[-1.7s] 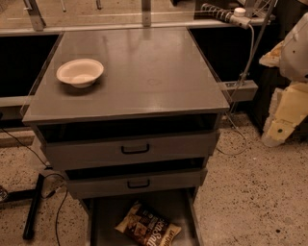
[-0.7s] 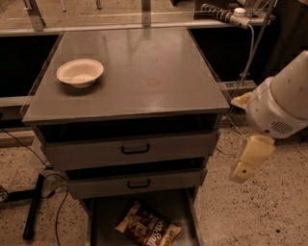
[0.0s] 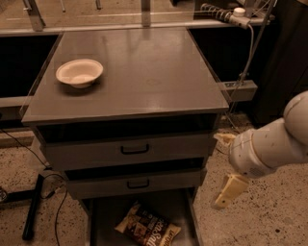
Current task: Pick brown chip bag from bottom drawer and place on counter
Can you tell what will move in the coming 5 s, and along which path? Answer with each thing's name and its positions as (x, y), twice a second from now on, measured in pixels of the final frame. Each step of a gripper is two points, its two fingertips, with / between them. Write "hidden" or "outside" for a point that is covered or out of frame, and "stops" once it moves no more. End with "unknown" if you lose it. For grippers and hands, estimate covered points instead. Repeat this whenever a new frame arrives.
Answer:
robot gripper with yellow fingers: (214, 136)/(216, 207) (212, 144)/(212, 213) (210, 157)/(207, 221) (208, 171)/(200, 229) (203, 182)/(192, 235) (200, 186)/(189, 238) (197, 190)/(185, 240) (184, 194)/(175, 243) (176, 196)/(169, 244) (176, 199)/(169, 244) (176, 202)/(169, 244)

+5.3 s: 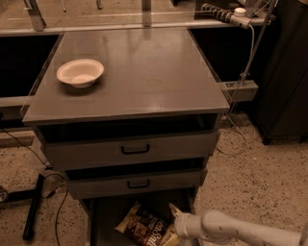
brown chip bag: (148, 228) (148, 228) (148, 228) (147, 228) (146, 229) (145, 229) (145, 230) (145, 230) (145, 229) (151, 225) (160, 221)
robot gripper with yellow fingers: (170, 204)/(162, 244) (159, 209)/(153, 244) (154, 213)/(149, 244) (152, 217)/(147, 244) (149, 222)/(145, 241) (146, 227)/(144, 238) (145, 229)/(144, 236) (145, 229)/(144, 235) (145, 227)/(144, 231) (151, 223)/(150, 227) (164, 220)/(163, 224)

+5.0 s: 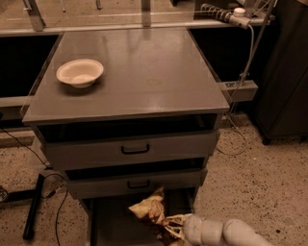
brown chip bag: (160, 221) (166, 216) (167, 203) (167, 190) (167, 177) (168, 158) (171, 128) (175, 115) (174, 102) (170, 90) (166, 78)
robot gripper with yellow fingers: (164, 220)/(163, 224) (172, 213)/(172, 220) (177, 198)/(177, 207) (177, 186)/(177, 194) (177, 173)/(177, 182) (178, 154)/(178, 163) (181, 121)/(182, 131) (186, 107)/(188, 117) (183, 93)/(185, 103) (176, 80)/(178, 89) (169, 66)/(172, 75)

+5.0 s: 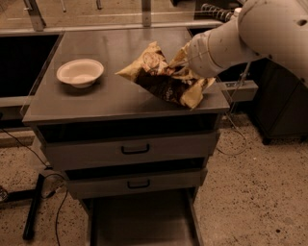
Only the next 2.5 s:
brown chip bag: (166, 78) (160, 76) (154, 76) stops
robot gripper with yellow fingers: (169, 66)/(172, 75) (162, 64)/(165, 73) (154, 65)/(157, 73) (154, 65)/(157, 73) (152, 61)/(158, 78) (150, 57)/(158, 82)

